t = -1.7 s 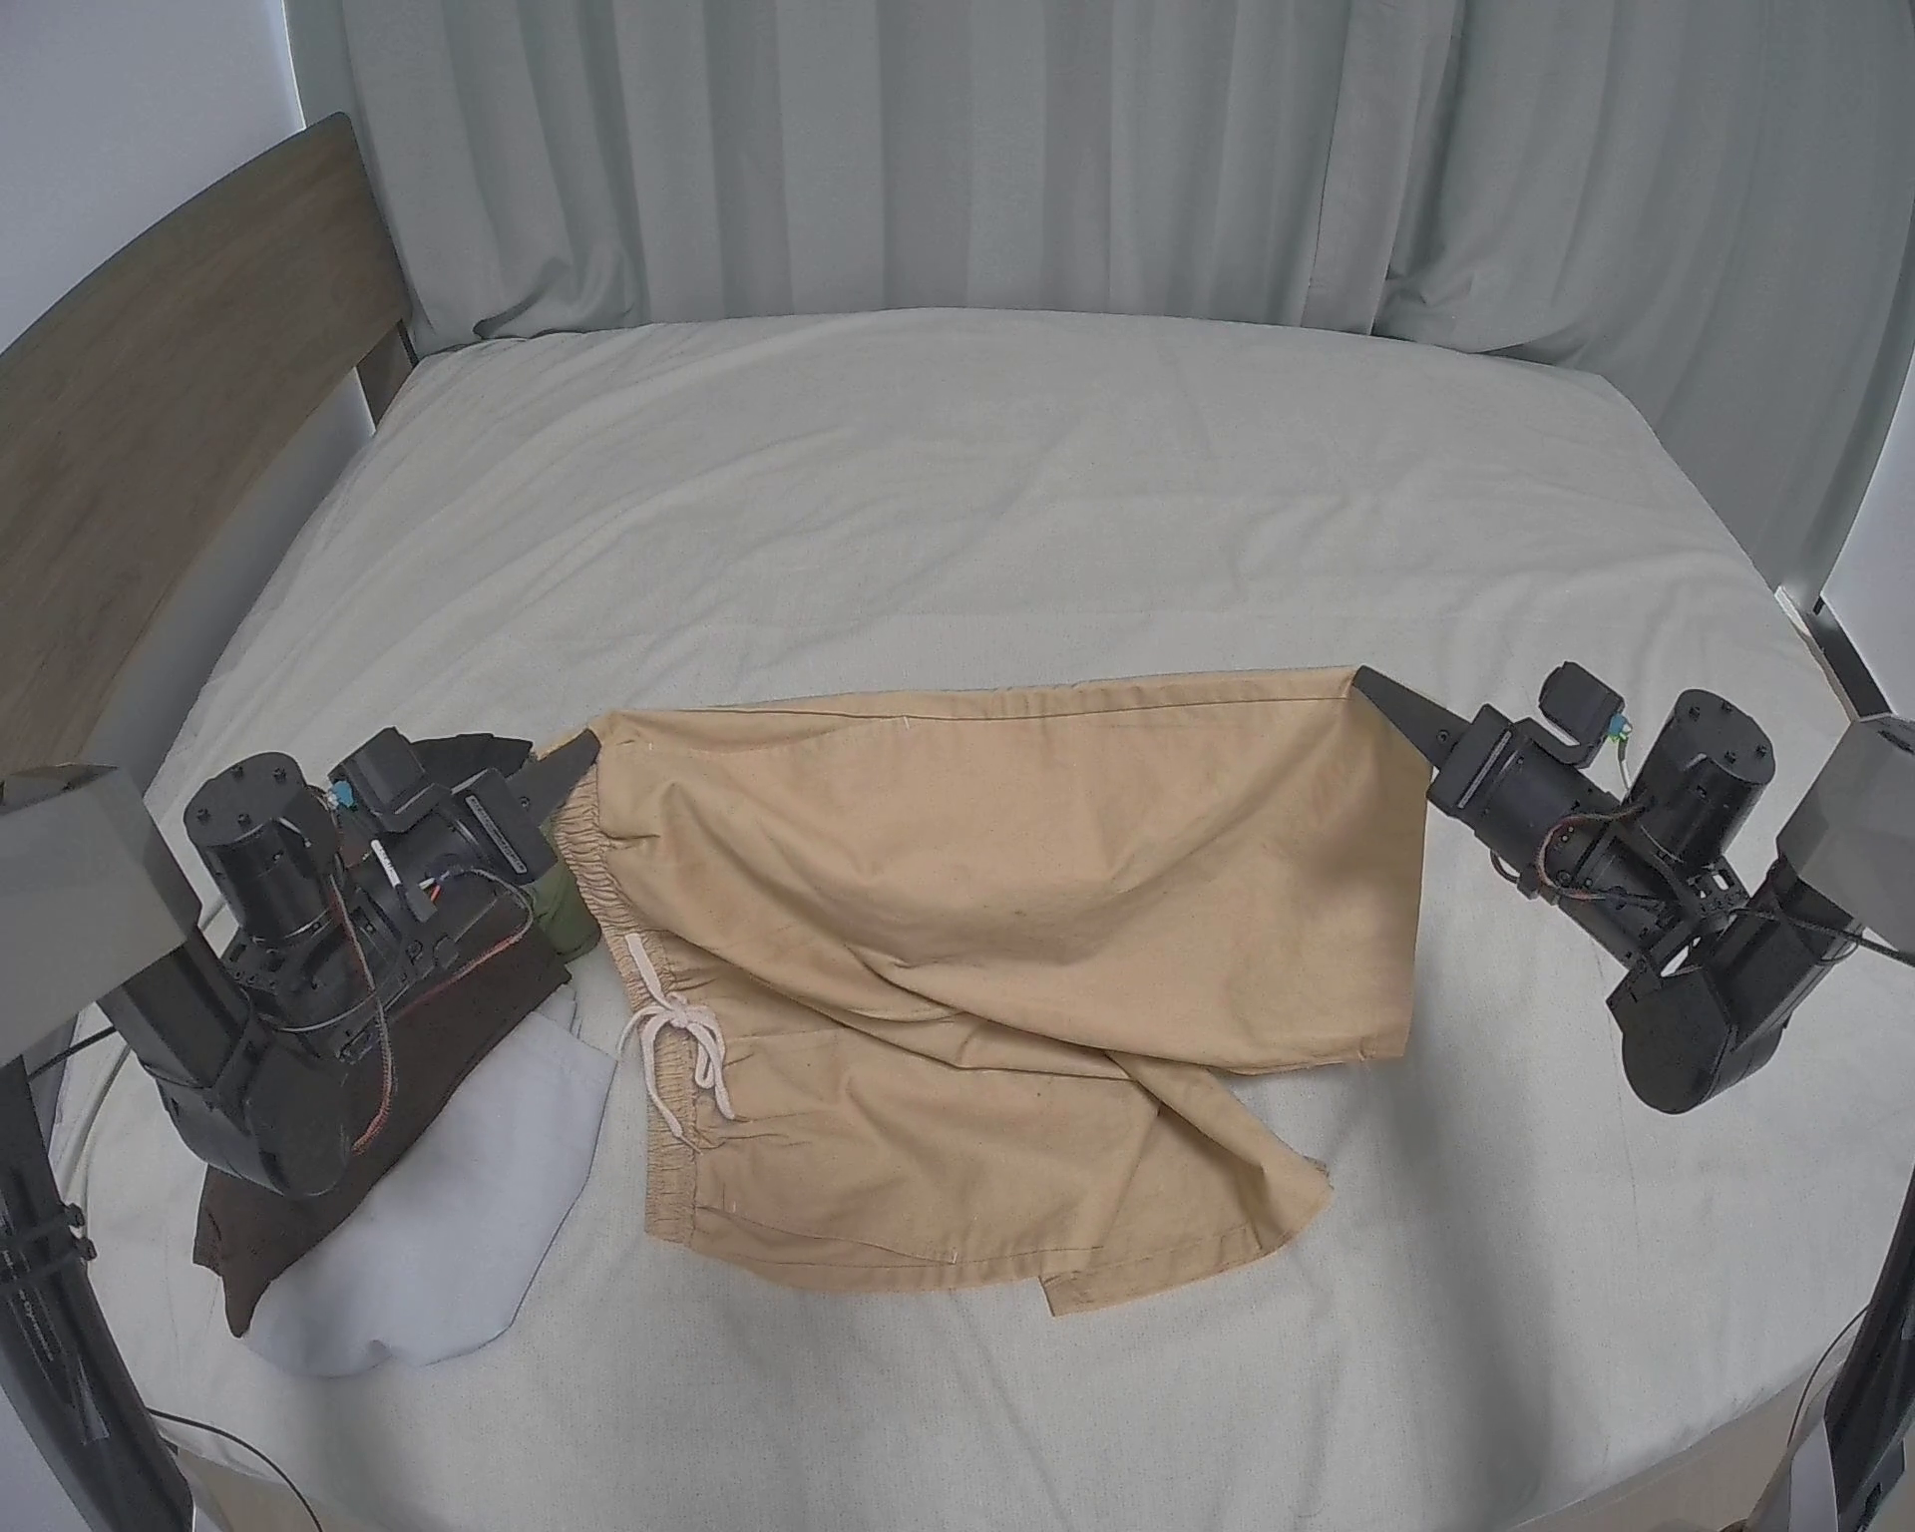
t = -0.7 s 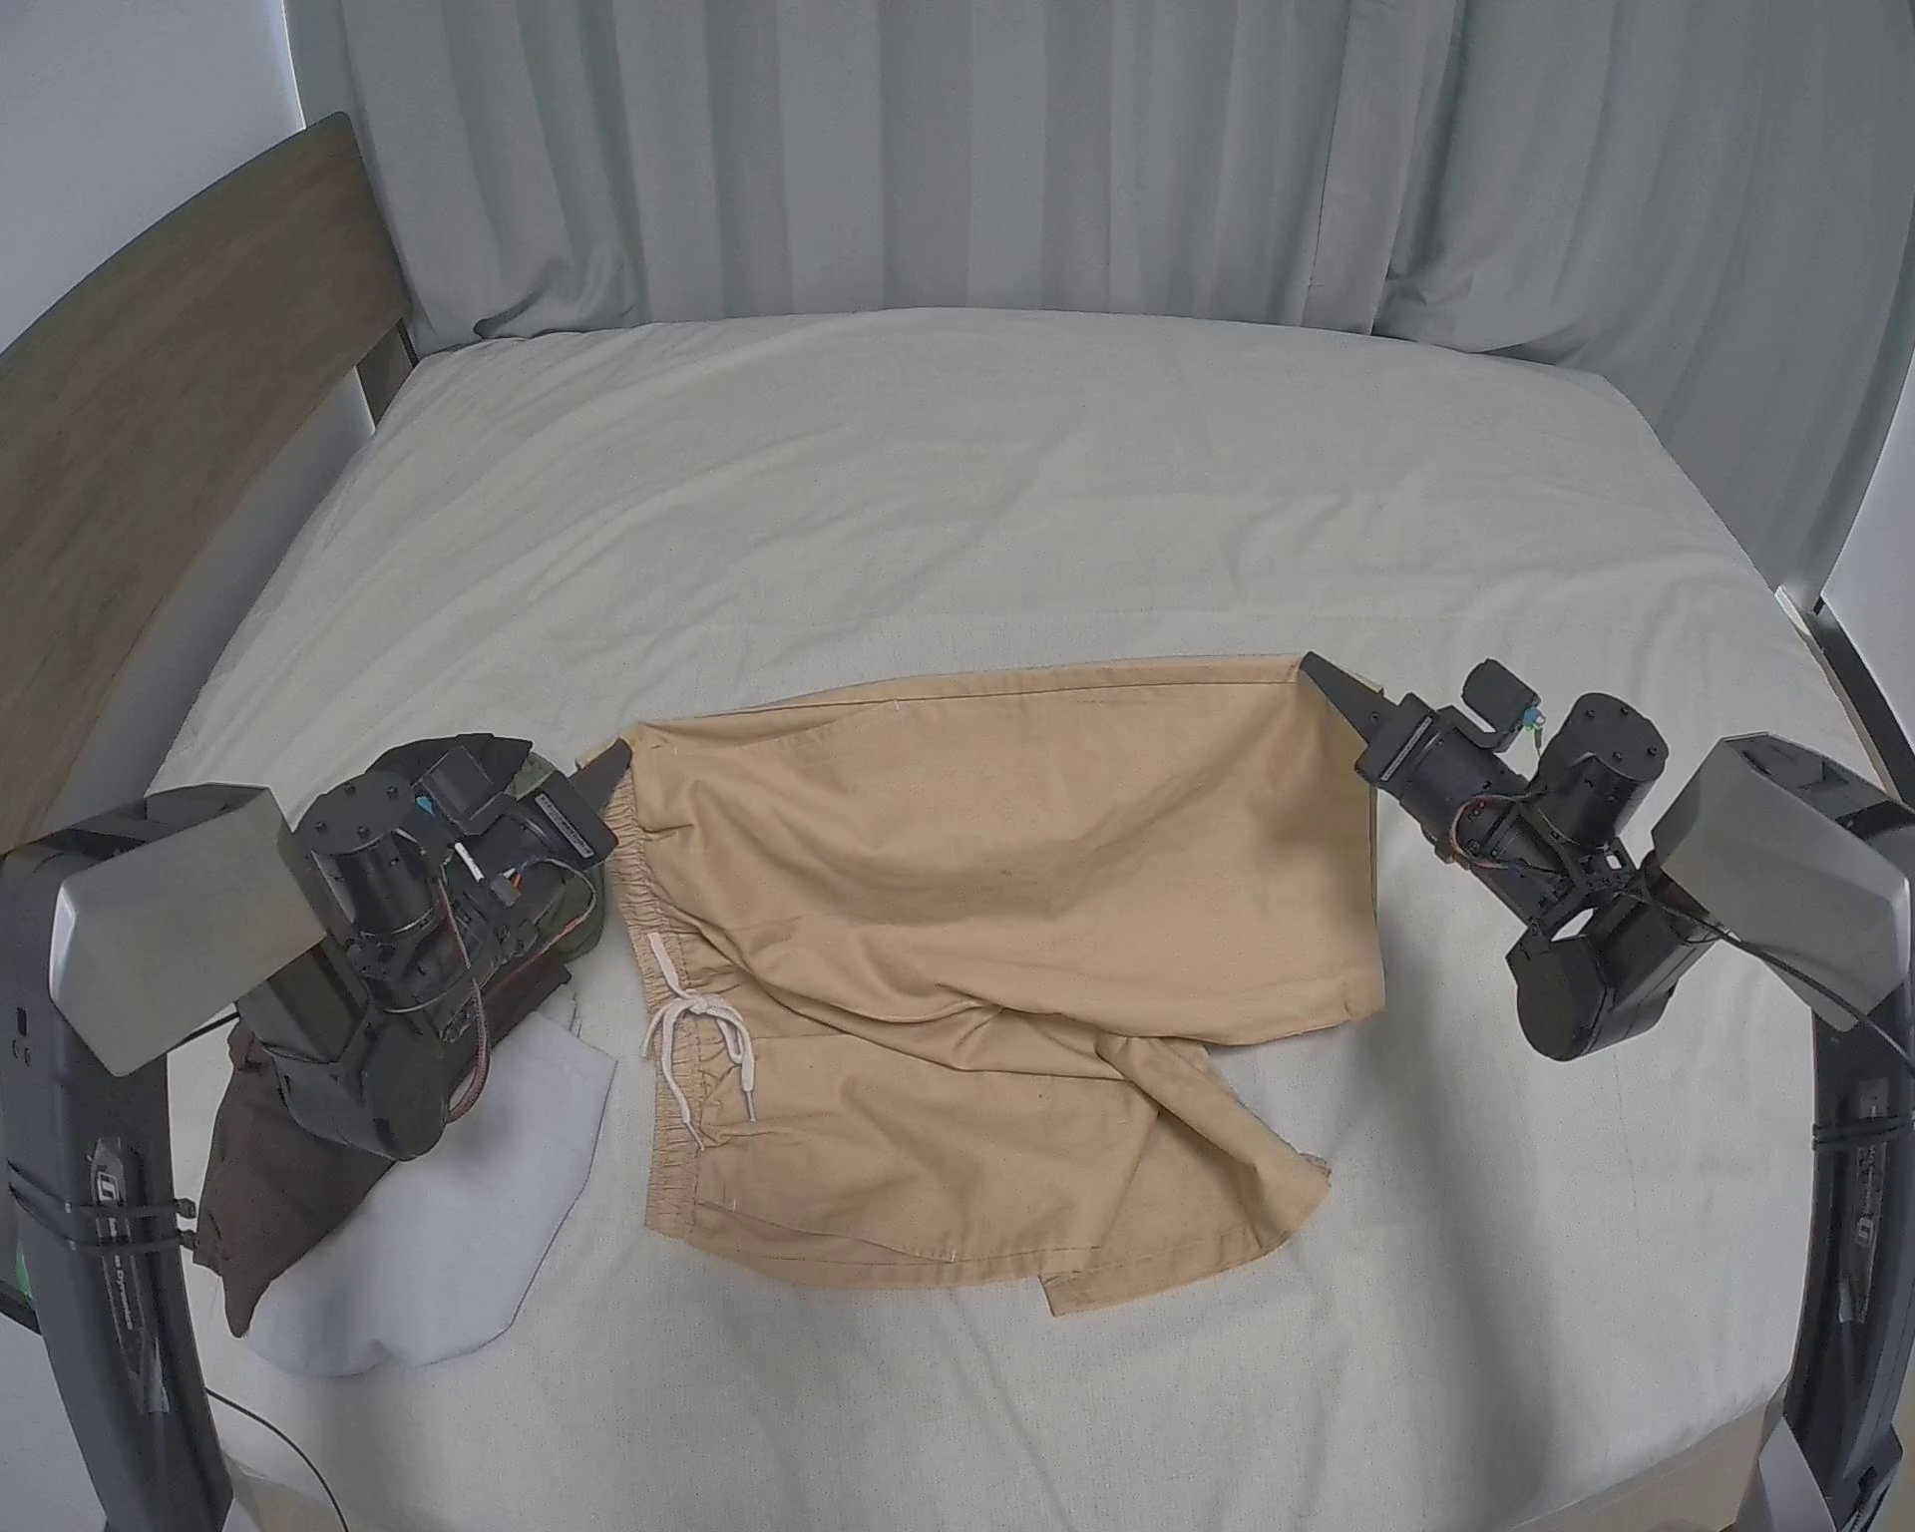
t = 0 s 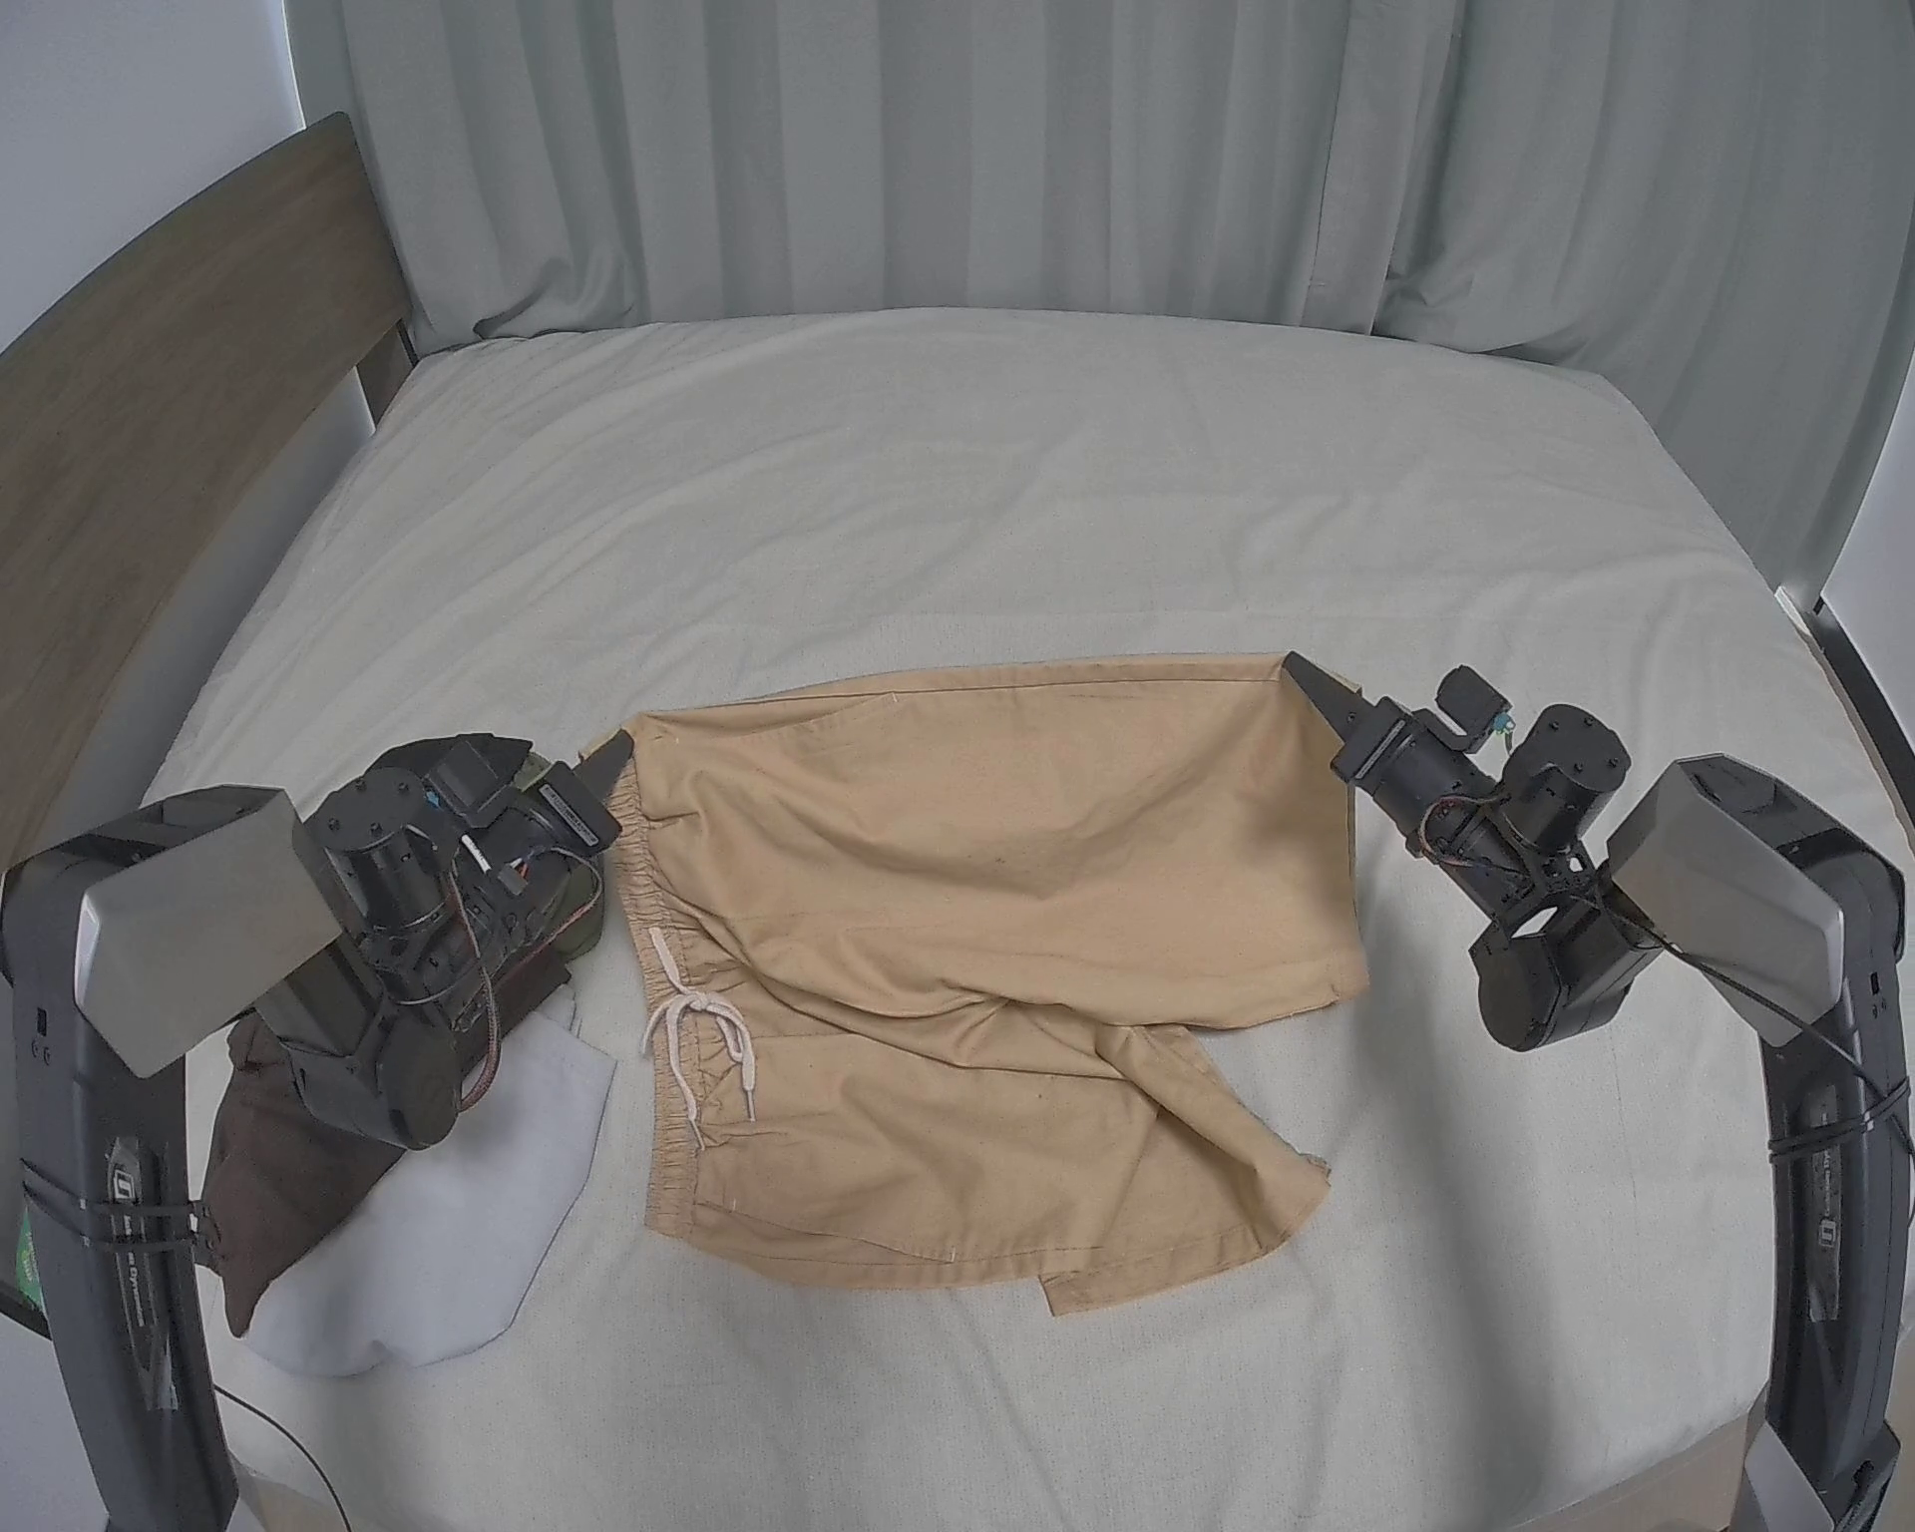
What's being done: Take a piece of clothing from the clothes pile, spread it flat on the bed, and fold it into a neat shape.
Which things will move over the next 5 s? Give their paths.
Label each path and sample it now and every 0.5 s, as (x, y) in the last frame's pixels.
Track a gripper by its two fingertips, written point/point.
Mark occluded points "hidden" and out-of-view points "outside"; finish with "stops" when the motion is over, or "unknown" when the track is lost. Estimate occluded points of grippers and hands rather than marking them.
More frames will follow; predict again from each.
tan drawstring shorts: (985, 961) (994, 1003) stops
robot's left gripper: (621, 748)/(625, 745) (590, 757)/(664, 706) (586, 786)/(662, 732) (559, 789)/(633, 741) (562, 831)/(629, 869) (541, 900)/(606, 1002) (556, 943)/(627, 1090) (564, 943)/(634, 1095) (566, 951)/(637, 1100) stops
robot's right gripper: (1294, 657)/(1297, 658) (1298, 642)/(1320, 654) (1311, 685)/(1364, 718) (1326, 768)/(1386, 796) (1297, 873)/(1359, 884) (1300, 931)/(1363, 929) (1293, 1014)/(1361, 1008) (1280, 1104)/(1363, 1092) (1258, 1192)/(1345, 1184) (1235, 1195)/(1319, 1205) (1232, 1138)/(1310, 1166)

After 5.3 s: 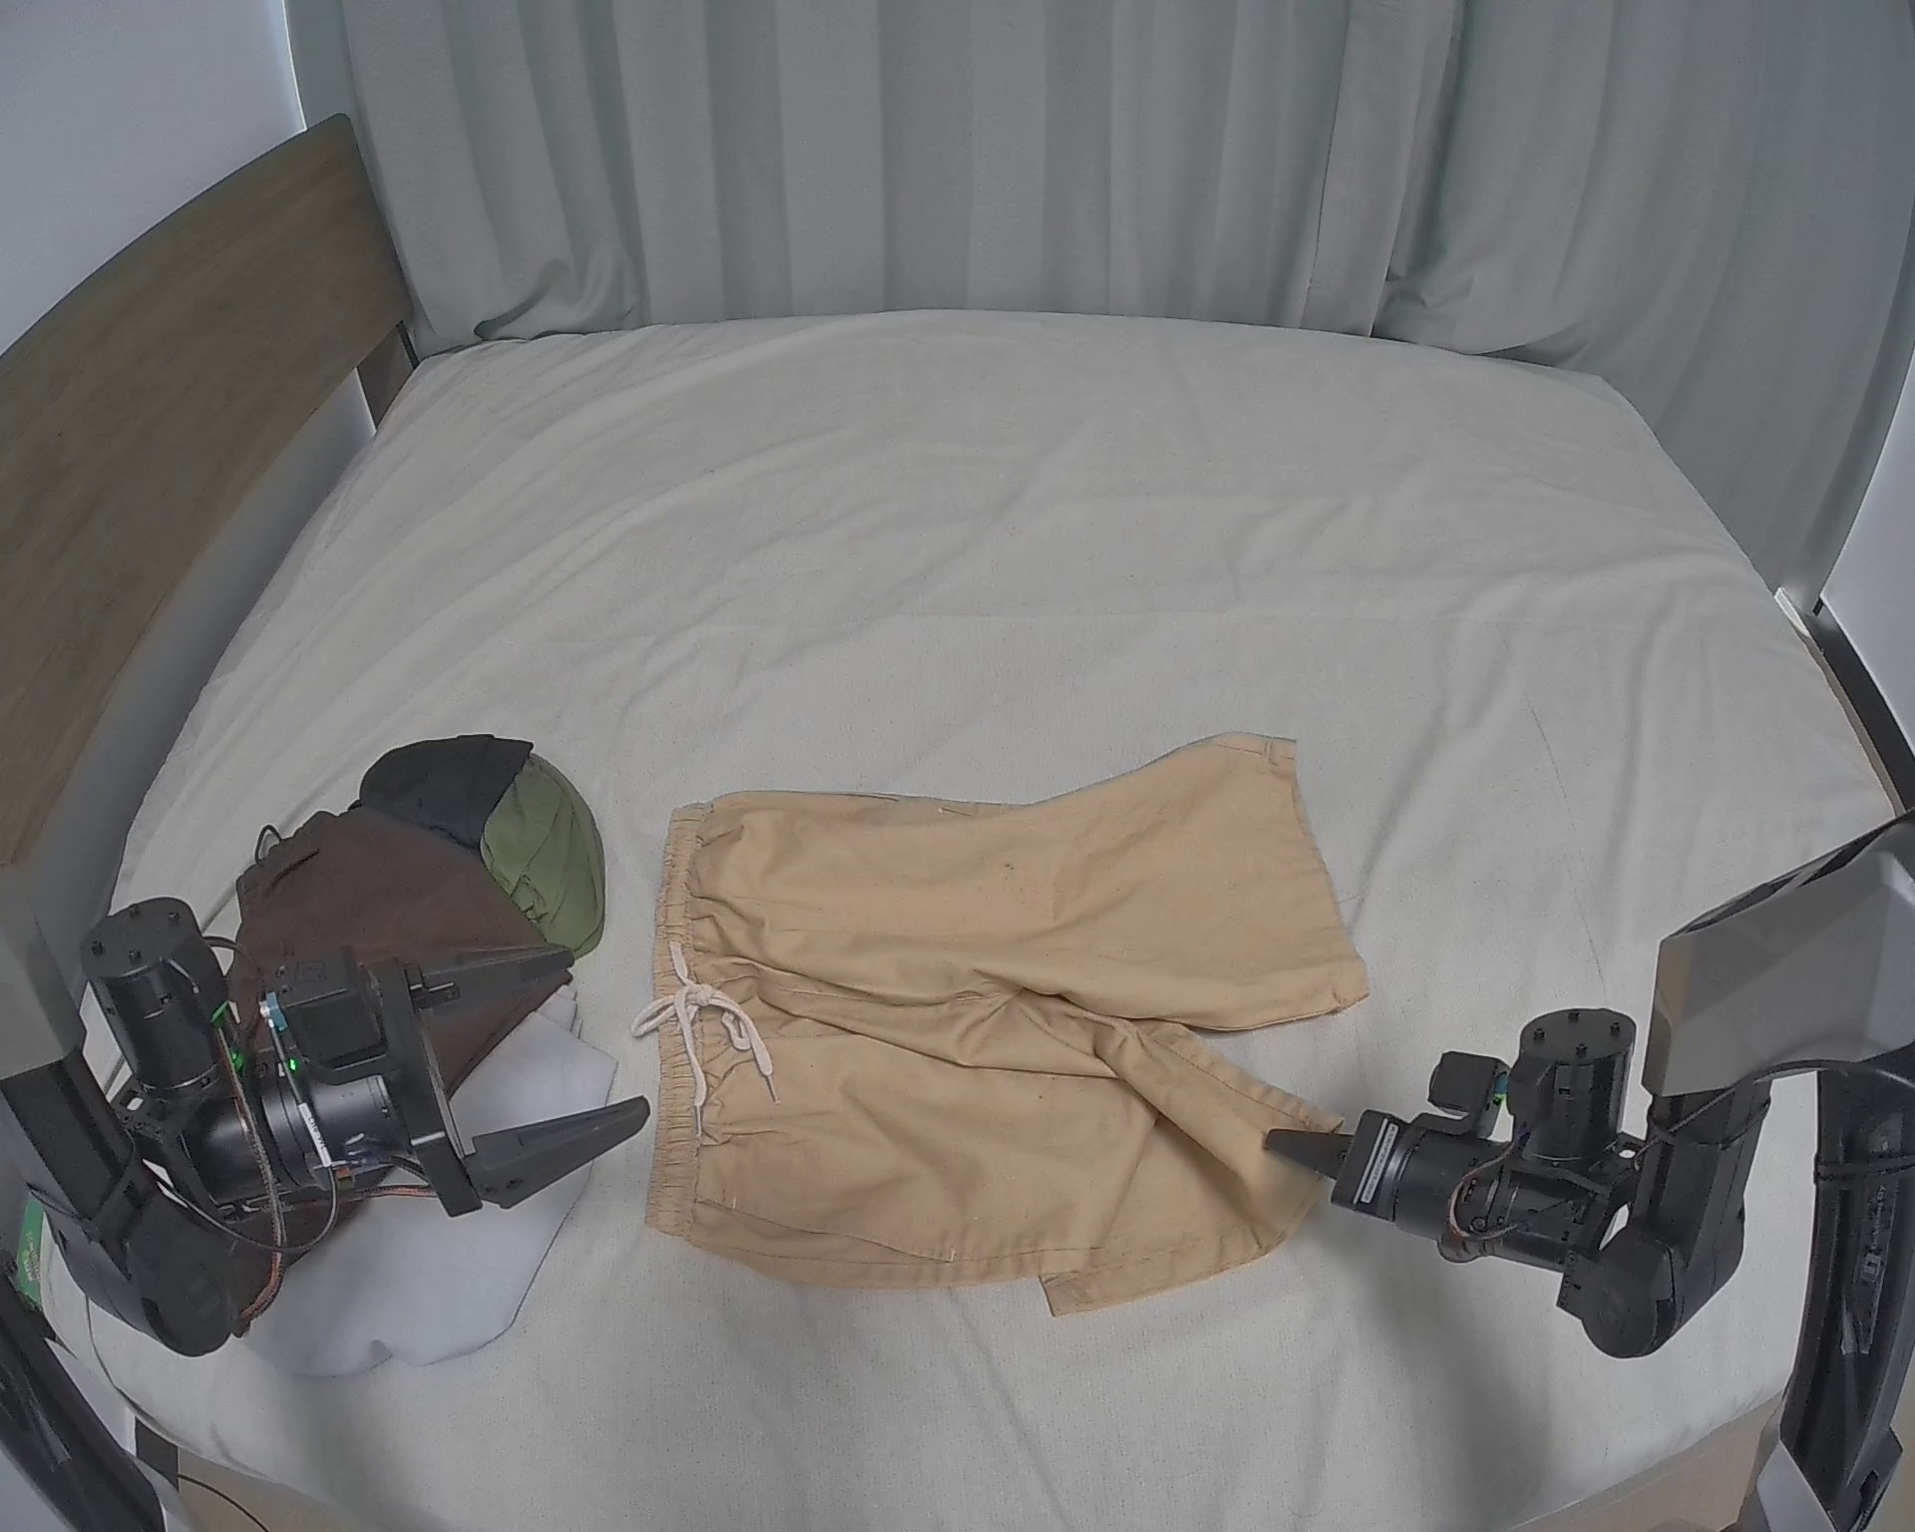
robot's right gripper: (1272, 1131)/(1286, 1136) (1302, 1051)/(1306, 1053) (1320, 1035)/(1324, 1036) (1328, 1024)/(1332, 1025) (1264, 1096)/(1360, 1106) (1217, 1166)/(1315, 1164) (1261, 1191)/(1266, 1191) (1321, 1175)/(1326, 1175) (1353, 1112)/(1357, 1112) (1323, 1124)/(1370, 1122) (1260, 1218)/(1352, 1200)

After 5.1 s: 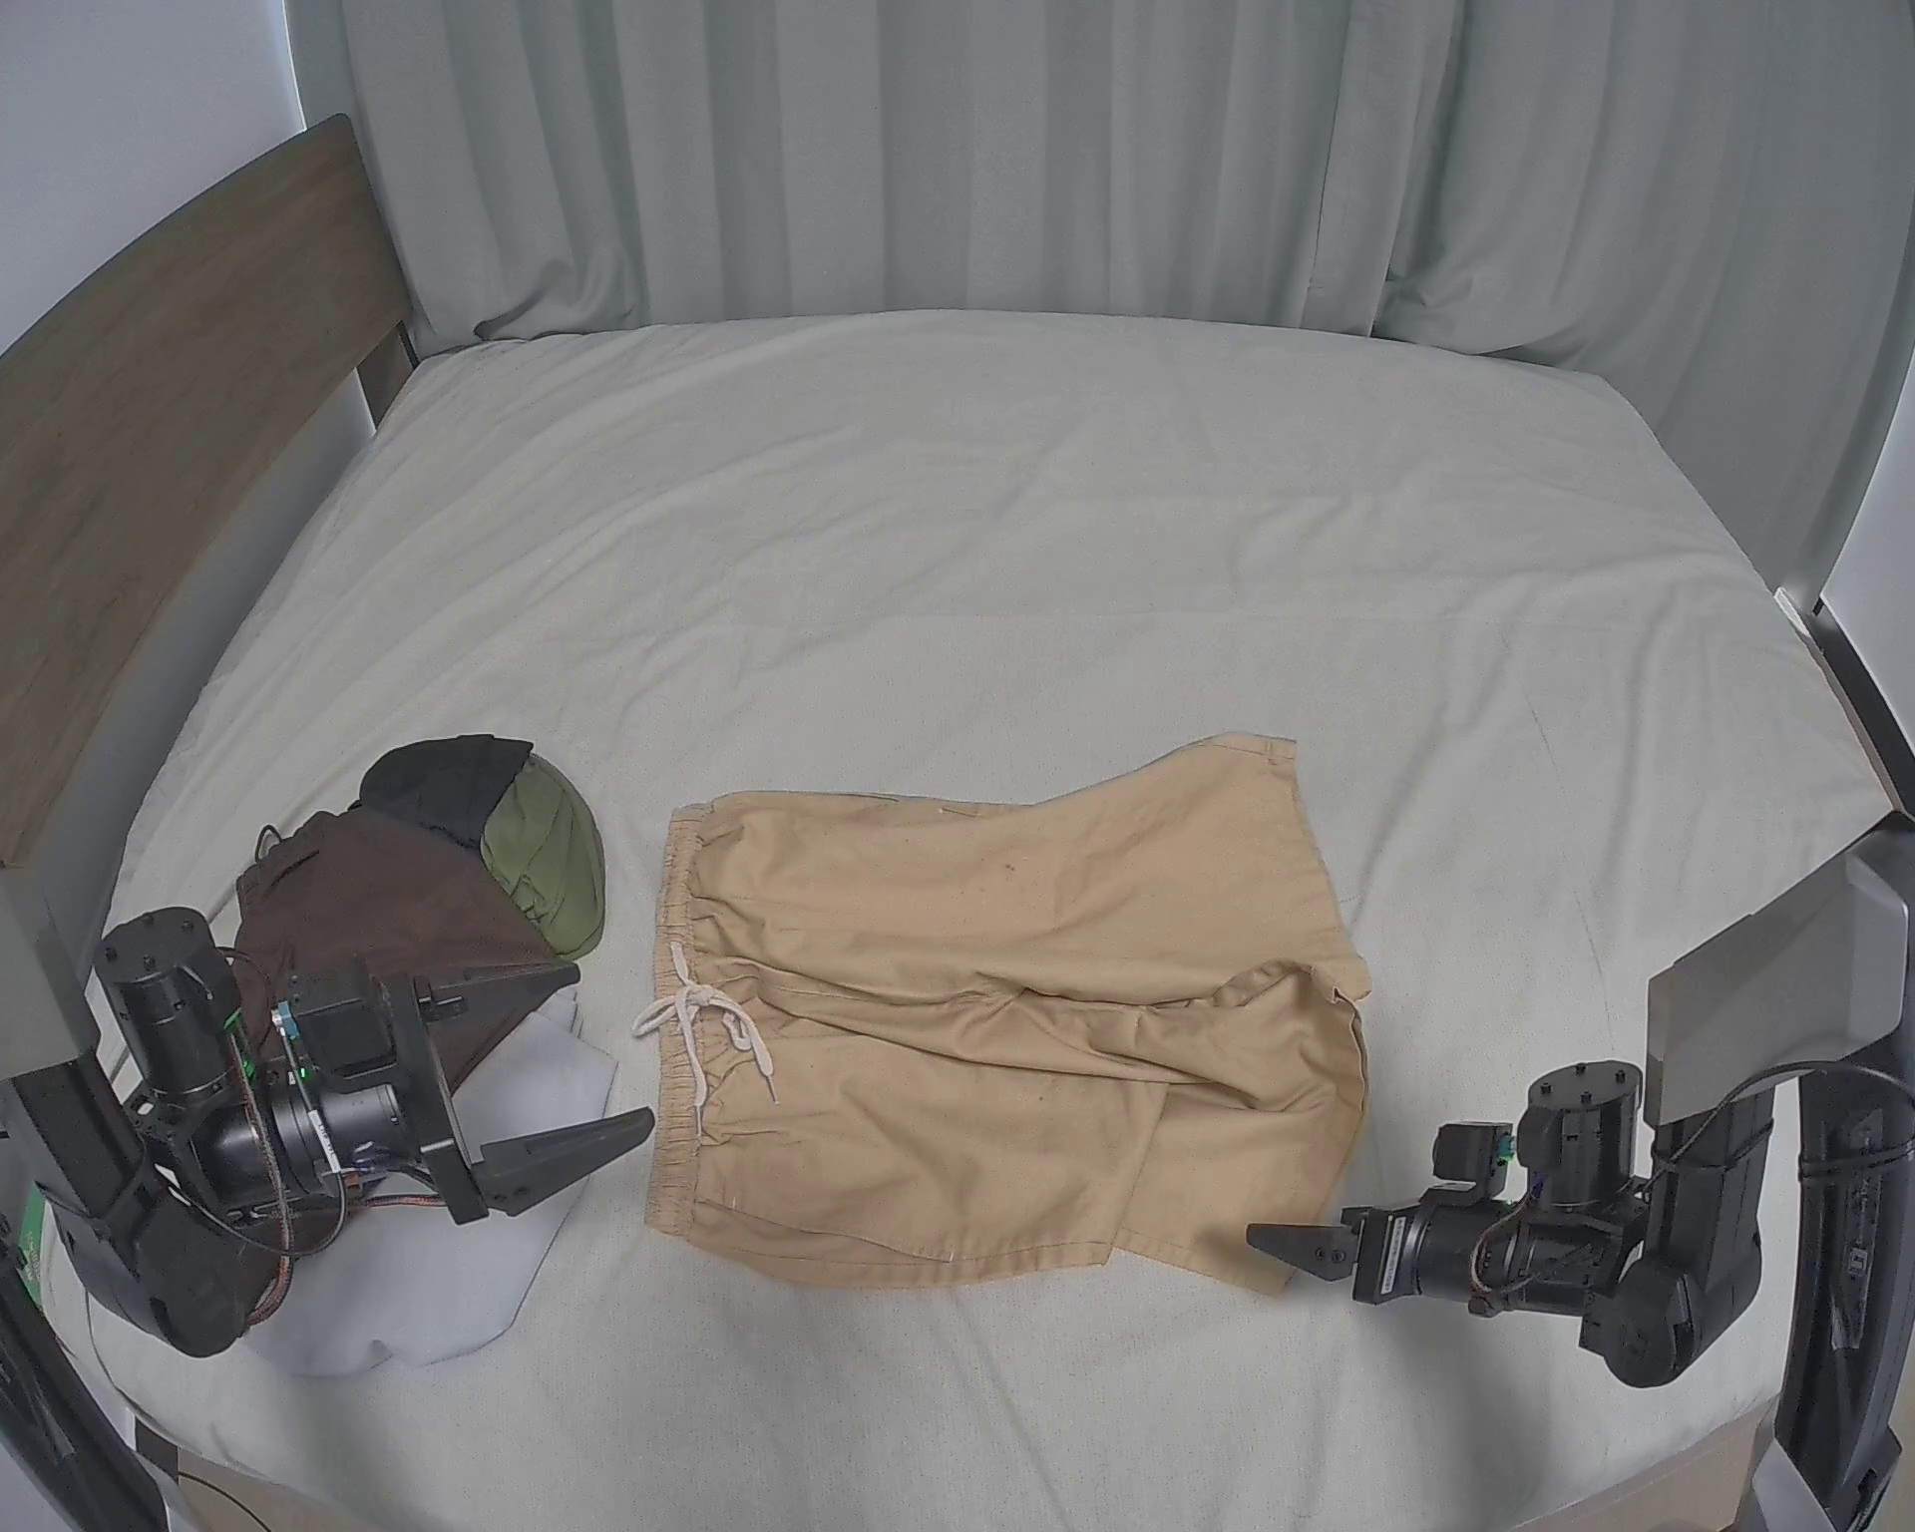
robot's left gripper: (576, 977)/(646, 1118) (576, 978)/(646, 1119) (568, 975)/(638, 1114) (575, 988)/(644, 1122) (584, 1062)/(648, 1158) (588, 1133)/(650, 1180) (606, 1175)/(675, 1190) (627, 1184)/(709, 1194) (659, 1201)/(744, 1202) (706, 1208)/(713, 1208) (685, 1226)/(693, 1227)
robot's right gripper: (1253, 1227)/(1346, 1210) (1209, 1248)/(1301, 1246) (1202, 1256)/(1286, 1256) (1249, 1253)/(1254, 1253) (1255, 1254)/(1260, 1254) (1256, 1255)/(1261, 1255) (1256, 1255)/(1261, 1255) (1256, 1256)/(1261, 1256) (1256, 1257)/(1261, 1257) (1257, 1257)/(1262, 1257) (1332, 1296)/(1337, 1295)

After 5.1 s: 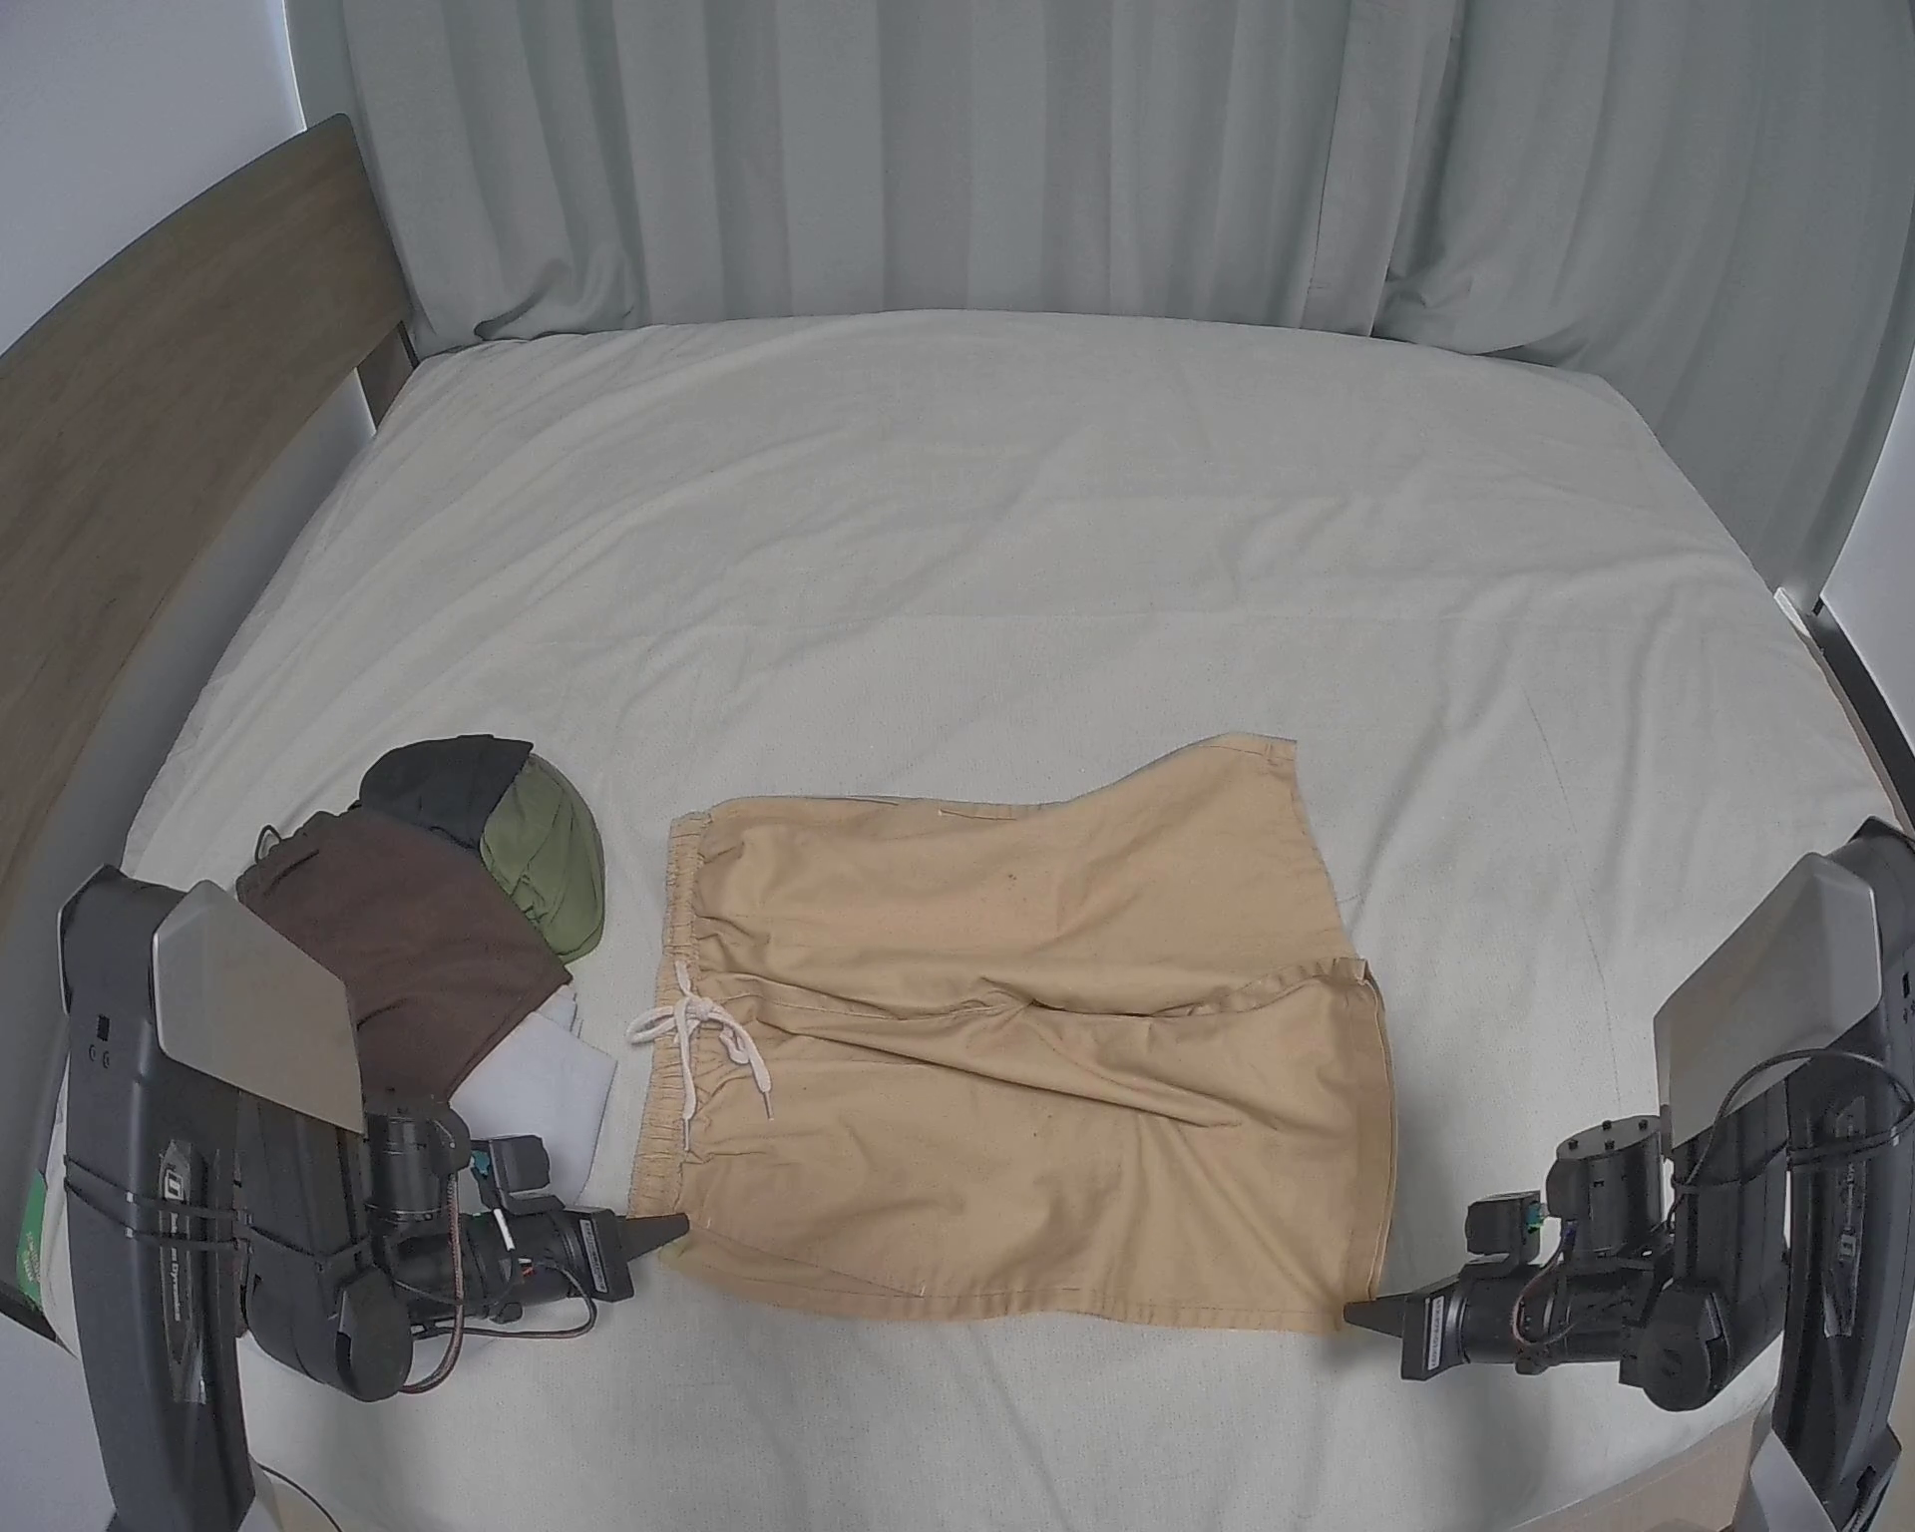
tan drawstring shorts: (1026, 1050) (1029, 1056) (1032, 1065) (1022, 1087) (1014, 1104) (1012, 1104) (1009, 1099) (1004, 1086) (999, 1069) (994, 1049) (994, 1028)
robot's left gripper: (679, 1226)/(686, 1226) (673, 1220)/(680, 1221) (670, 1224)/(677, 1225) (638, 1267)/(645, 1270) (627, 1320)/(634, 1324) (632, 1327)/(638, 1331) (647, 1267)/(653, 1271) (647, 1234)/(653, 1237) (645, 1204)/(651, 1207) (639, 1171)/(645, 1173) (627, 1117)/(632, 1117)
robot's right gripper: (1347, 1306)/(1352, 1304) (1360, 1321)/(1365, 1319) (1364, 1334)/(1370, 1332) (1366, 1361)/(1371, 1359) (1370, 1378)/(1375, 1375) (1370, 1359)/(1375, 1357) (1358, 1280)/(1362, 1278) (1353, 1244)/(1357, 1242) (1356, 1222)/(1360, 1220) (1361, 1155)/(1365, 1154) (1374, 1110)/(1377, 1109)

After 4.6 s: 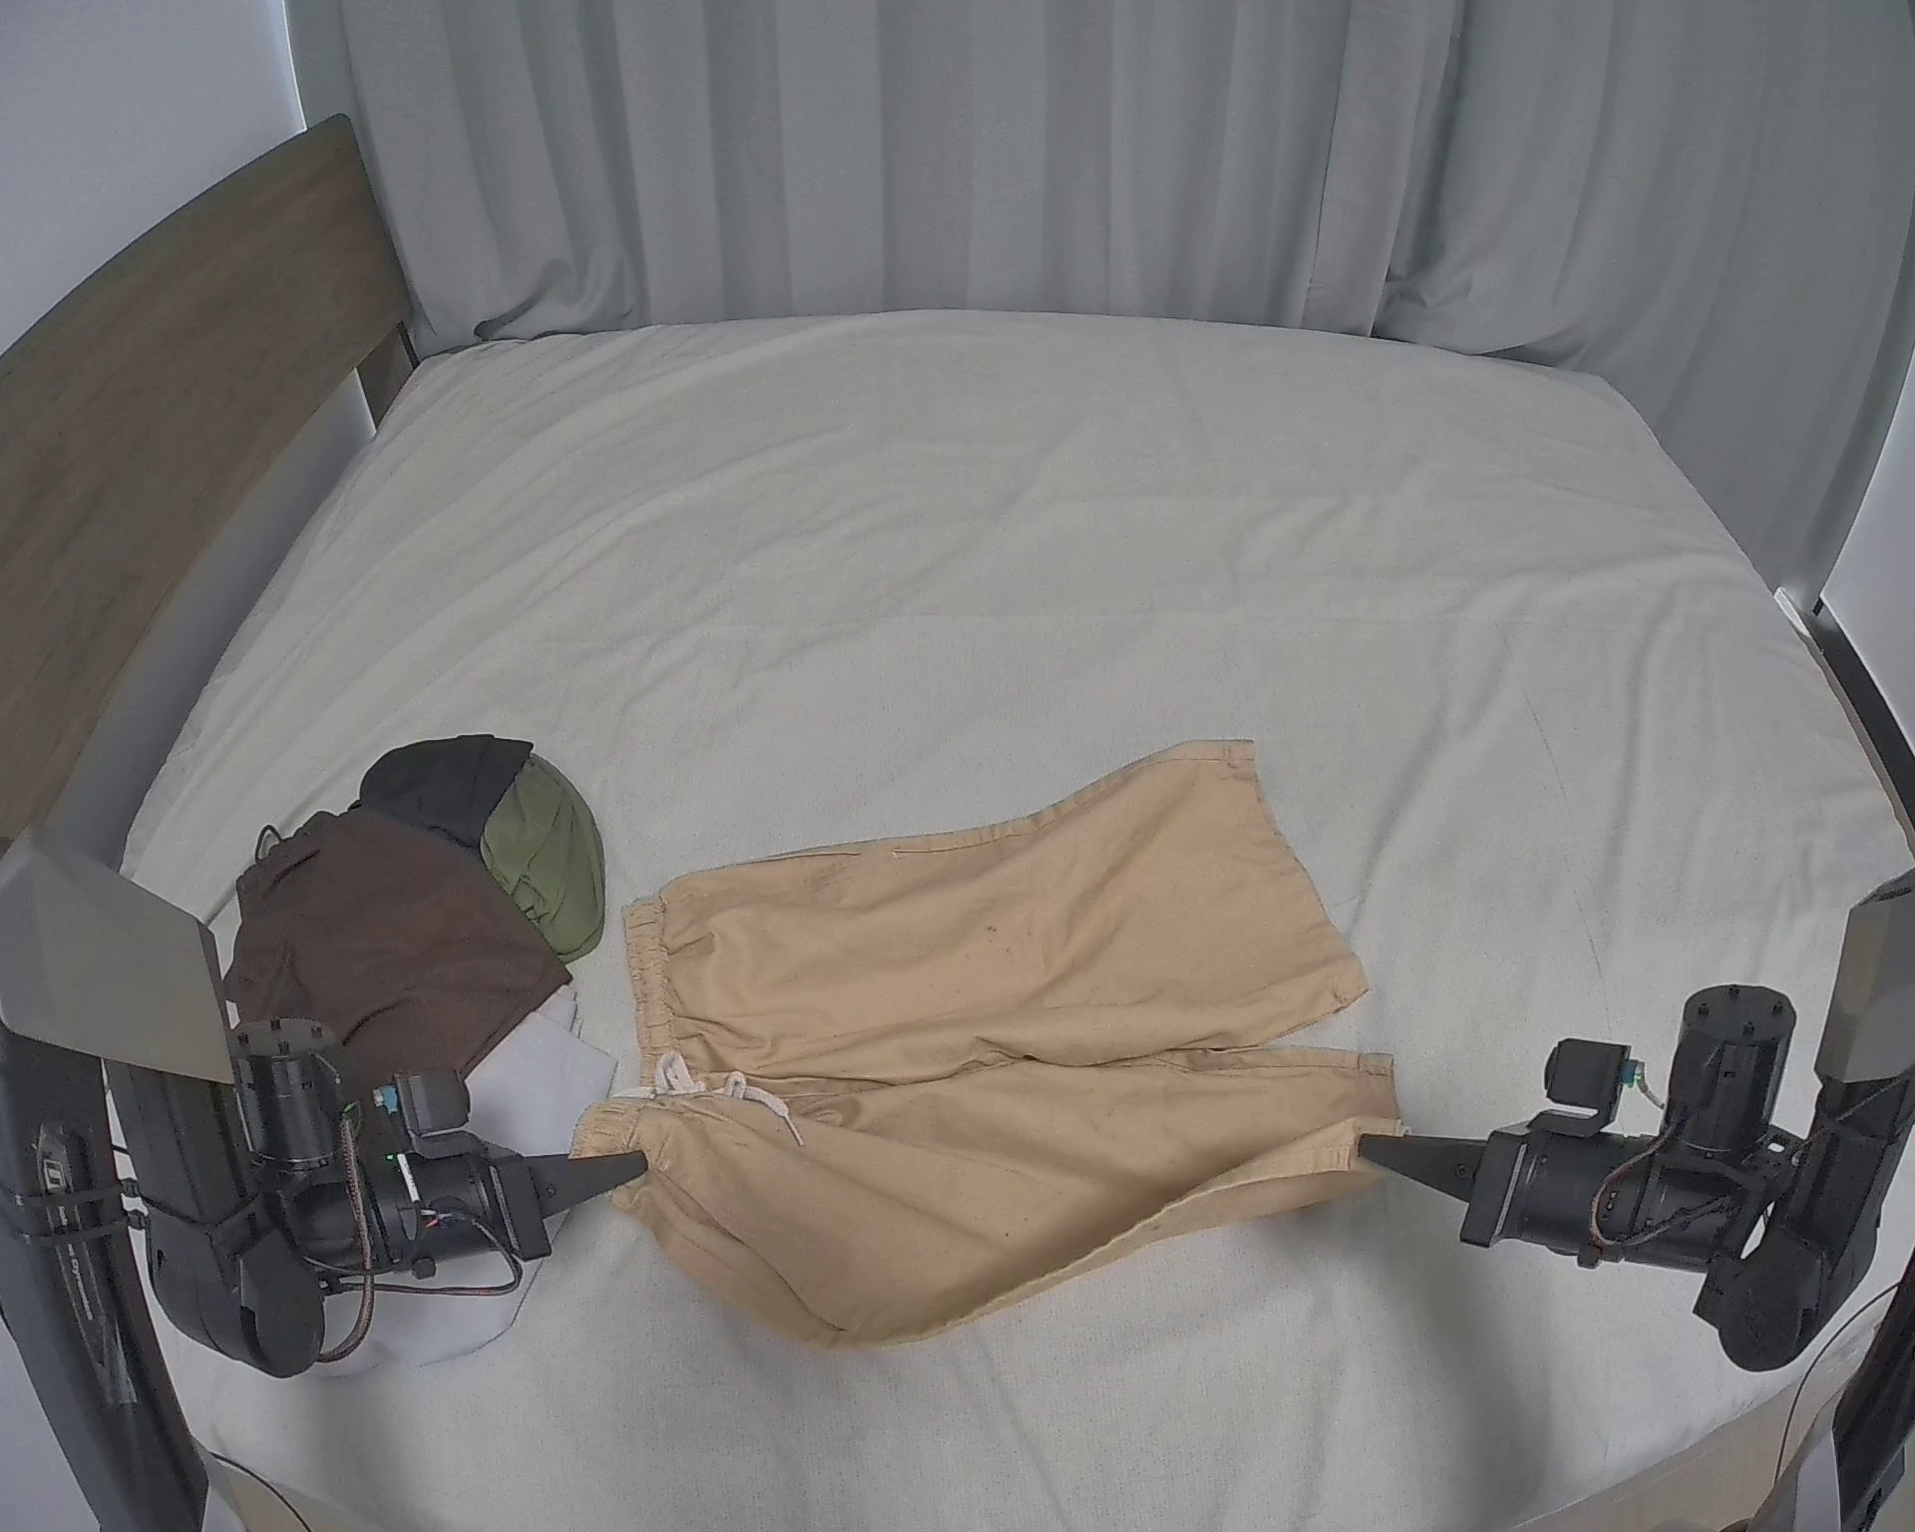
tan drawstring shorts: (994, 1044) (994, 1023) (996, 1002) (999, 981) (1008, 964) (1015, 952) (1021, 942) (1027, 932) stops
robot's left gripper: (637, 1163)/(642, 1165) (626, 1108)/(631, 1108) (615, 1069)/(620, 1069) (599, 1033)/(604, 1032) (594, 1019)/(600, 1018) (580, 997)/(586, 995) (580, 978)/(586, 976) (593, 940)/(598, 936) (615, 923)/(620, 919) (628, 910)/(633, 905) (631, 916)/(637, 912)
robot's right gripper: (1364, 1139)/(1368, 1139) (1377, 1103)/(1379, 1103) (1392, 1046)/(1395, 1045) (1393, 984)/(1396, 984) (1389, 889)/(1392, 890) (1389, 821)/(1391, 823) (1370, 778)/(1372, 780) (1358, 735)/(1361, 737) (1337, 712)/(1339, 714) (1314, 718)/(1317, 720) (1297, 725)/(1300, 727)

